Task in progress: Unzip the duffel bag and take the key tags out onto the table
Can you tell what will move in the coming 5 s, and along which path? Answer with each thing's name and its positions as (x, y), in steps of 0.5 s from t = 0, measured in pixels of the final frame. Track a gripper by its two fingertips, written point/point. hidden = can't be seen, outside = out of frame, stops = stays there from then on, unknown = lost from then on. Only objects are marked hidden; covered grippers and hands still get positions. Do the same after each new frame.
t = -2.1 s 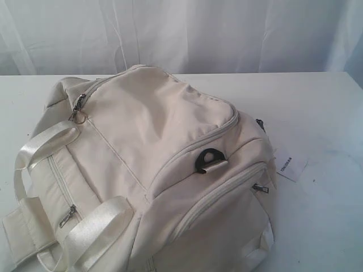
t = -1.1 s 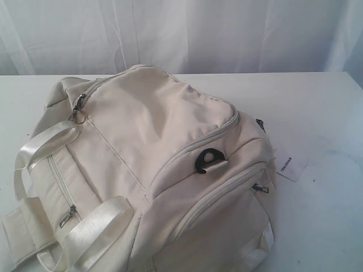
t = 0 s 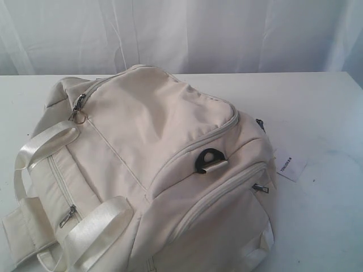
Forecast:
robot's right gripper: outside outside outside outside outside outside (280, 149)/(280, 149) (164, 208)/(164, 208) (107, 241)/(156, 217) (128, 244)/(188, 224) (159, 245)/(179, 236)

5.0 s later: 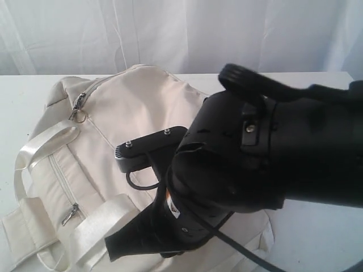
cream duffel bag: (147, 174) (162, 174) (180, 172) (188, 170) stops
robot's left gripper: outside outside outside outside (27, 174)/(29, 175) (34, 160)/(69, 165) (49, 169)/(69, 171) (47, 155)/(60, 158) (40, 152)/(53, 155) stops
robot's right gripper: (159, 245)/(179, 236) (238, 211)/(245, 205) (295, 183)/(299, 177) (308, 186)/(329, 168) (293, 197)/(336, 166) (205, 169)/(245, 142) (186, 159)/(228, 136) (126, 168)/(173, 158) (87, 186)/(125, 184) (76, 195)/(111, 194) (86, 192)/(91, 192)

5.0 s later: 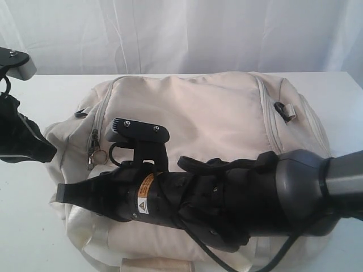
robot's left gripper: (41, 151)/(54, 154) (41, 151)/(54, 154) (41, 151)/(54, 154) (42, 150)/(55, 154) (43, 145)/(56, 149) (74, 127)/(85, 149) (96, 135)/(95, 164) (95, 126)/(94, 162) (100, 145)/(100, 163) (103, 138)/(104, 152) (101, 125)/(103, 162)
robot's right gripper: (86, 192)/(91, 192) (93, 183)/(93, 183) (77, 194)/(114, 192) (70, 189)/(87, 190) (103, 182)/(103, 182) (114, 194)/(114, 194) (108, 200)/(108, 200) stops

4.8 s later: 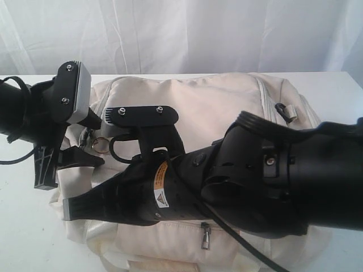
robot's left gripper: (102, 128)/(104, 165) (106, 140)/(105, 173) (106, 146)/(106, 149) (96, 113)/(97, 116) (101, 88)/(102, 91) (121, 66)/(122, 68) (149, 61)/(150, 64) (153, 55)/(161, 72) (84, 68)/(98, 79) (86, 145)/(87, 146) (88, 156)/(89, 157)
robot's right gripper: (108, 201)/(108, 200) (108, 201)/(108, 200) (109, 201)/(109, 201) (103, 209)/(103, 209) (91, 230)/(91, 229) (92, 230)/(92, 230) (92, 231)/(92, 230) (77, 244)/(107, 228) (102, 214)/(135, 187) (150, 62)/(152, 62) (121, 70)/(146, 73)

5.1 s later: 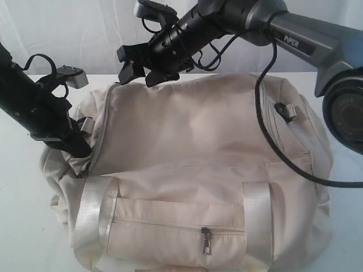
robot's left gripper: (89, 156)/(90, 157) (86, 202)/(87, 202) (107, 180)/(107, 180) (91, 97)/(100, 98) (108, 118)/(112, 118) (110, 149)/(112, 149) (106, 162)/(108, 162) (106, 161)/(108, 161) (106, 161)/(108, 161) (107, 146)/(109, 147) (106, 125)/(108, 126)
robot's right gripper: (120, 80)/(145, 83) (129, 74)/(155, 78) (131, 50)/(158, 56) (131, 50)/(159, 55) (131, 50)/(159, 55) (130, 58)/(156, 64) (109, 79)/(135, 82) (109, 100)/(134, 107) (109, 99)/(122, 105) (129, 70)/(132, 71) (138, 68)/(139, 68)

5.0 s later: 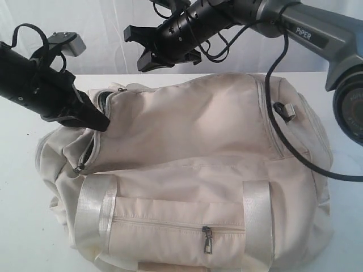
robot's left gripper: (106, 125)/(108, 126) (102, 156)/(104, 156) (103, 158)/(105, 158) (103, 158)/(106, 158) (103, 157)/(106, 158) (103, 134)/(105, 134) (99, 127)/(101, 127) (99, 127)/(101, 127) (99, 127)/(101, 128) (99, 128)/(101, 128) (95, 127)/(106, 132)
robot's right gripper: (138, 68)/(139, 68) (113, 97)/(137, 101) (110, 105)/(134, 111) (124, 110)/(125, 110) (127, 79)/(128, 79) (154, 68)/(155, 68) (191, 54)/(192, 54) (230, 47)/(230, 47) (260, 43)/(261, 43) (289, 60)/(290, 60) (277, 59)/(278, 58)

